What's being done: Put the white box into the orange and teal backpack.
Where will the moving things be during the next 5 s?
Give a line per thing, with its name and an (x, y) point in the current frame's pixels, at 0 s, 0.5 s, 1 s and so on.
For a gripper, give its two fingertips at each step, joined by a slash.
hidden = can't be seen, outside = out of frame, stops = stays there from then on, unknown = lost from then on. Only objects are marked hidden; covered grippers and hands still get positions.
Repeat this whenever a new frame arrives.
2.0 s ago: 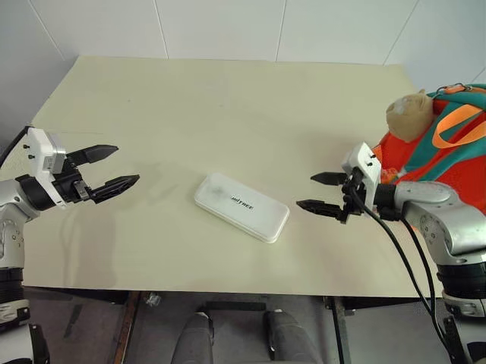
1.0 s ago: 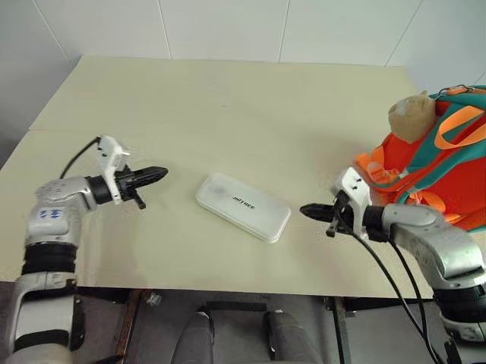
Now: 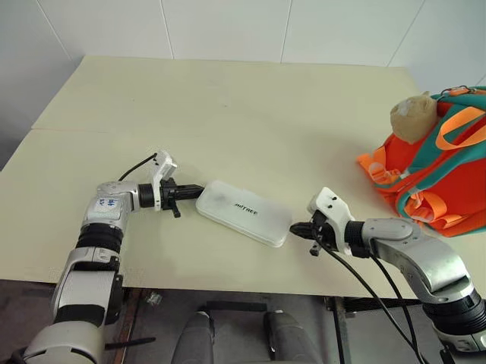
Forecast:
white plastic box: (244, 214) (246, 219) (249, 225) (249, 225) (249, 225) (249, 225) (246, 222) (247, 221) (239, 208) (228, 181) (217, 164)
orange and teal backpack: (444, 161) (444, 161) (444, 161) (444, 161) (444, 161) (444, 161) (444, 161) (444, 161) (444, 161) (444, 161) (427, 159)
beige plush keychain: (412, 118) (412, 118) (412, 118) (412, 118) (412, 118) (412, 118) (412, 118) (412, 118) (412, 118) (412, 118) (390, 121)
left gripper: (204, 188)/(204, 192) (199, 205)/(199, 208) (196, 222)/(196, 224) (185, 203)/(195, 212) (192, 212)/(204, 215) (208, 215)/(221, 213) (216, 216)/(228, 214) (219, 219)/(227, 218) (213, 210)/(219, 209) (204, 185)/(210, 183) (194, 170)/(200, 168)
right gripper: (290, 227)/(289, 230) (295, 226)/(294, 229) (301, 225)/(300, 228) (317, 203)/(308, 225) (319, 200)/(306, 226) (311, 199)/(300, 226) (318, 197)/(306, 224) (340, 198)/(323, 222) (390, 205)/(365, 225) (419, 189)/(395, 199) (379, 167)/(370, 170)

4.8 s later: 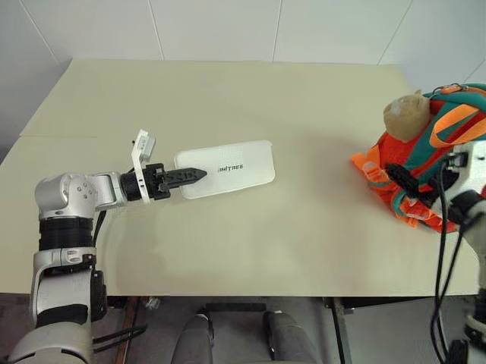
white plastic box: (225, 169) (204, 155) (184, 141) (169, 133) (180, 118) (205, 118) (235, 130) hidden hidden hidden hidden
orange and teal backpack: (444, 161) (402, 158) (360, 154) (325, 155) (327, 156) (328, 157) (326, 157) (324, 157) stops
beige plush keychain: (412, 118) (359, 126) (306, 135) (260, 152) (264, 154) (266, 155) (264, 157) (260, 158) (255, 160) (258, 156) (255, 150)
left gripper: (201, 175)/(207, 173) (183, 163)/(188, 160) (164, 150)/(169, 148) (149, 141)/(154, 139) (151, 131)/(157, 131) (171, 128)/(176, 132) (204, 132)/(209, 142) (221, 133)/(223, 152) (237, 134)/(237, 162) (234, 134)/(239, 167) (247, 139)/(252, 162)
right gripper: (395, 165)/(385, 168) (355, 171)/(347, 174) (315, 178)/(310, 180) (285, 196)/(283, 199) (294, 198)/(292, 201) (299, 200)/(297, 202) (297, 201)/(295, 203) (293, 201)/(290, 203) (289, 201)/(286, 203) (287, 198)/(285, 201) (282, 197)/(279, 199)

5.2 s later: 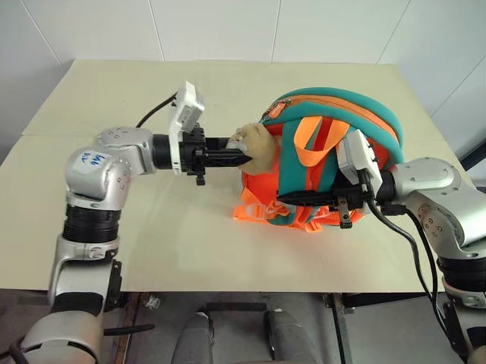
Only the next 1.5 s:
orange and teal backpack: (320, 156) (308, 157) (310, 158) (314, 160)
beige plush keychain: (254, 149) (203, 144) (217, 183) (217, 171)
left gripper: (248, 144)/(253, 158) (197, 140)/(201, 152) (216, 180)/(219, 187) (192, 166)/(204, 181)
right gripper: (279, 196)/(276, 199) (281, 202)/(279, 205) (282, 204)/(279, 206) (323, 182)/(301, 215)

